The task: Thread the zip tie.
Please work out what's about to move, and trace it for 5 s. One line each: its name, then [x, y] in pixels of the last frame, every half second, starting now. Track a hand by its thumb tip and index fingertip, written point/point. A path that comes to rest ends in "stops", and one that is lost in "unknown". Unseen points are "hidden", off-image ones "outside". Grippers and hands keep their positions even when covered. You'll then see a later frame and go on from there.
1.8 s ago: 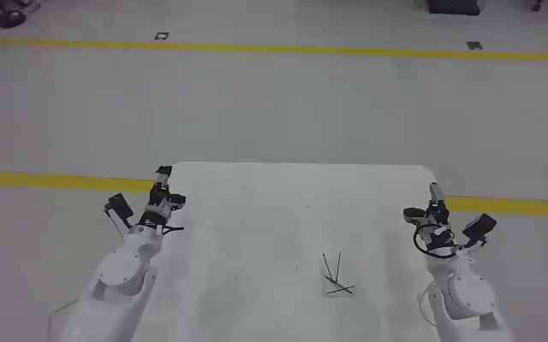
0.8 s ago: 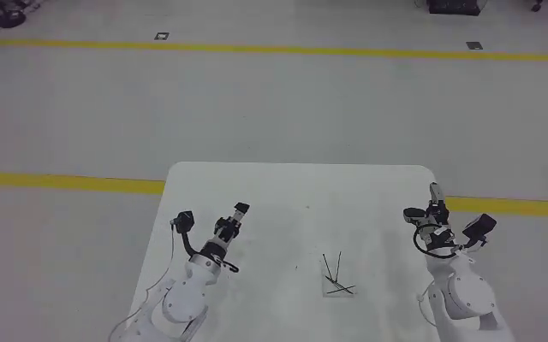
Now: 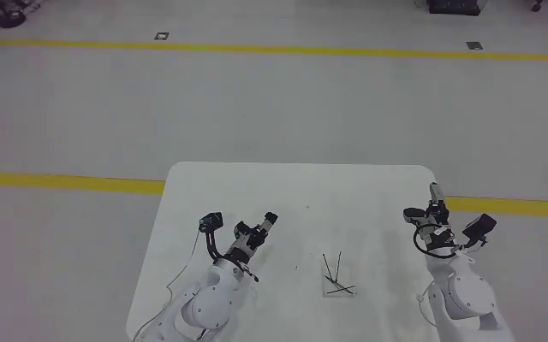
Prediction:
left robot hand: [240, 224]/[274, 214] [240, 224]/[274, 214] [240, 224]/[274, 214] [258, 233]/[294, 230] [276, 243]/[314, 246] [294, 252]/[334, 262] [298, 248]/[338, 259] [301, 245]/[342, 255] [304, 239]/[344, 248] [304, 240]/[333, 246] [310, 244]/[334, 250]

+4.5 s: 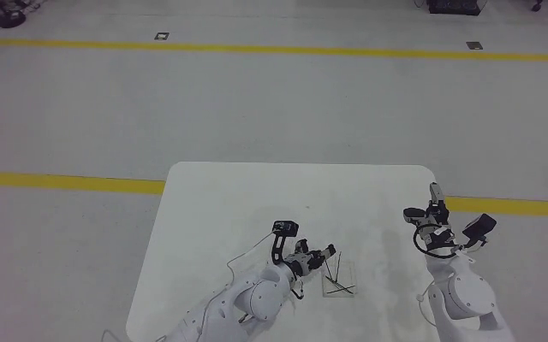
black zip tie: [329, 268] [329, 268] [329, 268] [329, 268] [329, 268] [329, 269] [329, 270] [332, 269] [337, 265] [324, 248] [308, 240]
left robot hand: [304, 240]/[333, 246] [310, 244]/[334, 250] [316, 246]/[333, 252] [317, 243]/[331, 248] [314, 242]/[329, 248] [317, 246]/[325, 251] [320, 249]/[325, 253] [323, 249]/[327, 253] [328, 247]/[332, 250] [311, 231]/[315, 235] [295, 225]/[299, 228]

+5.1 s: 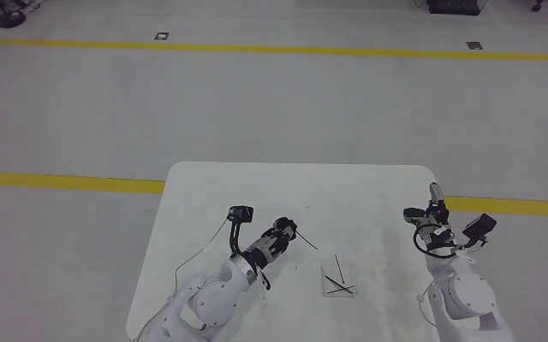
right robot hand: [406, 212]/[433, 184] [403, 213]/[429, 184] [392, 220]/[406, 189] [390, 230]/[391, 200] [391, 231]/[386, 204] [388, 227]/[366, 210] [384, 227]/[357, 218] [380, 228]/[352, 223] [372, 227]/[340, 233] [365, 233]/[331, 244] [355, 240]/[325, 252]

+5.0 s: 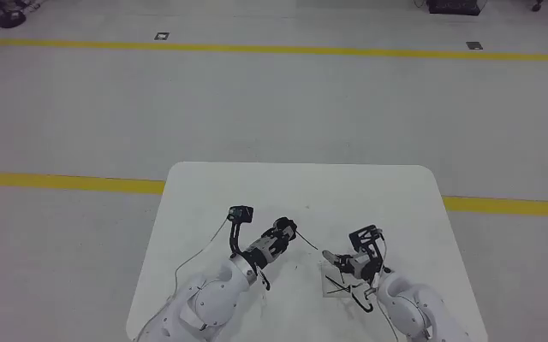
black zip tie: [340, 269] [340, 269] [340, 269] [340, 269] [340, 269] [340, 271] [341, 273] [353, 262] [369, 248] [358, 243] [346, 238]
right robot hand: [355, 240]/[325, 252] [346, 243]/[330, 250] [342, 243]/[328, 250] [340, 246]/[327, 252] [338, 247]/[328, 252] [338, 249]/[332, 253] [340, 251]/[337, 255] [358, 244]/[355, 247] [379, 231]/[376, 234] [367, 224]/[363, 228] [354, 218]/[351, 222]

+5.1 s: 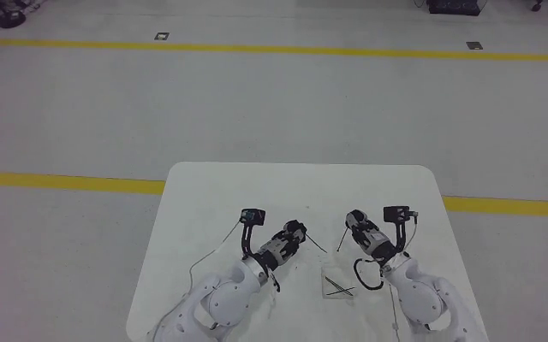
black zip tie: [314, 242] [310, 233] stops
black zip tie: [344, 237] [346, 226] [337, 222] [331, 223] [328, 222] stops
right robot hand: [352, 216]/[348, 221] [357, 208]/[353, 213] [349, 205]/[345, 209] [342, 206]/[338, 210] [339, 204]/[335, 208] stops

